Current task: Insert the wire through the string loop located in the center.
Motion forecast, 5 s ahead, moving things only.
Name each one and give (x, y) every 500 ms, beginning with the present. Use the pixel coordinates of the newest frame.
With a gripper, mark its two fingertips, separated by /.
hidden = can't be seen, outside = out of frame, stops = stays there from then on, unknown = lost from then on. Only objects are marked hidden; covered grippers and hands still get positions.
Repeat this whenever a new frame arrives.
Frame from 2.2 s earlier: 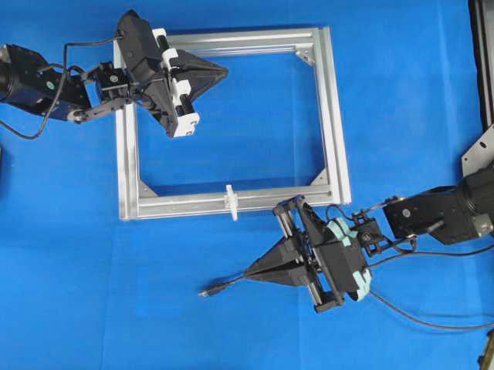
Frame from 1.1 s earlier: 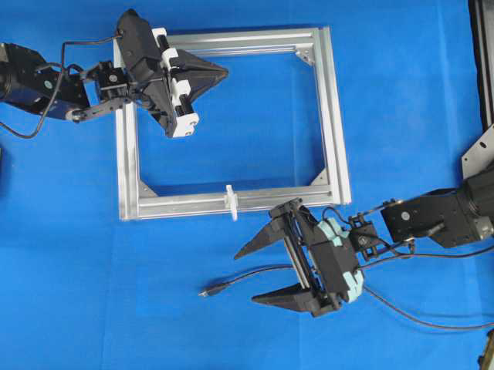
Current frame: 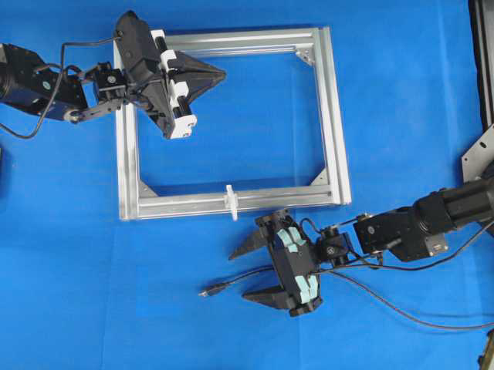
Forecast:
black wire with USB plug: (350, 281) (350, 280) (350, 279) (351, 275) (352, 271) (352, 271) (352, 271) (352, 271) (355, 270) (368, 263) (381, 257)
robot's right gripper: (242, 300)/(231, 261) (236, 281)/(236, 280) (236, 281)/(236, 280) (241, 279)/(241, 277) (243, 278)/(243, 276) (244, 278)/(243, 276) (244, 278)/(243, 276) (244, 278)/(244, 276) (245, 277)/(244, 276) (289, 264)/(288, 262) (304, 258)/(303, 257)

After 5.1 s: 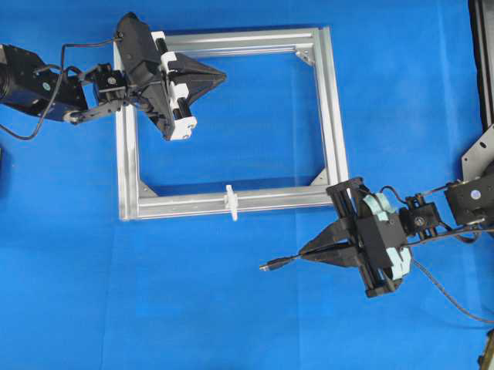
black wire with USB plug: (384, 255) (381, 220) (378, 214) (377, 210) (377, 210) (377, 210) (377, 210) (376, 210) (356, 216) (348, 221) (347, 222)
robot's right gripper: (304, 258)/(303, 257) (292, 212)/(292, 211) (288, 196)/(287, 195) (288, 196)/(288, 195) (288, 196)/(288, 195) (288, 196)/(288, 195) (288, 196)/(288, 195) (287, 198)/(286, 196) (254, 200)/(254, 199) (235, 202)/(234, 200) (235, 202)/(234, 200)

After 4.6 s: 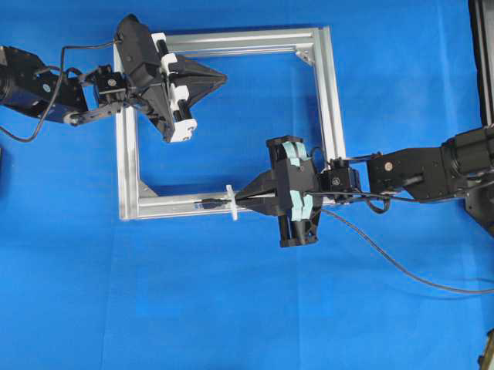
robot's left gripper: (223, 82)/(224, 85) (222, 83)/(223, 86) (224, 150)/(224, 154) (220, 199)/(220, 202) (220, 194)/(218, 216) (218, 192)/(213, 245) (215, 181)/(213, 232) (211, 184)/(210, 233) stops

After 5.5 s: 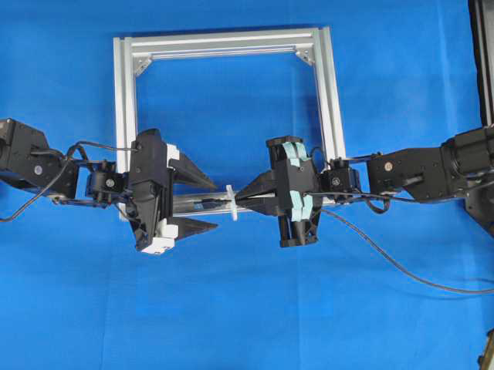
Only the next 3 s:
black wire with USB plug: (347, 222) (347, 223) (347, 223) (334, 233) (318, 245) (303, 252) (293, 254)
robot's left gripper: (211, 186)/(210, 231) (209, 204)/(209, 211) (209, 204)/(209, 211) (209, 204)/(209, 211) (170, 205)/(170, 212) (111, 202)/(110, 209) (104, 196)/(103, 203)
robot's right gripper: (235, 202)/(234, 200) (235, 203)/(235, 201) (235, 203)/(234, 201) (237, 228)/(234, 176) (237, 229)/(235, 176) stops

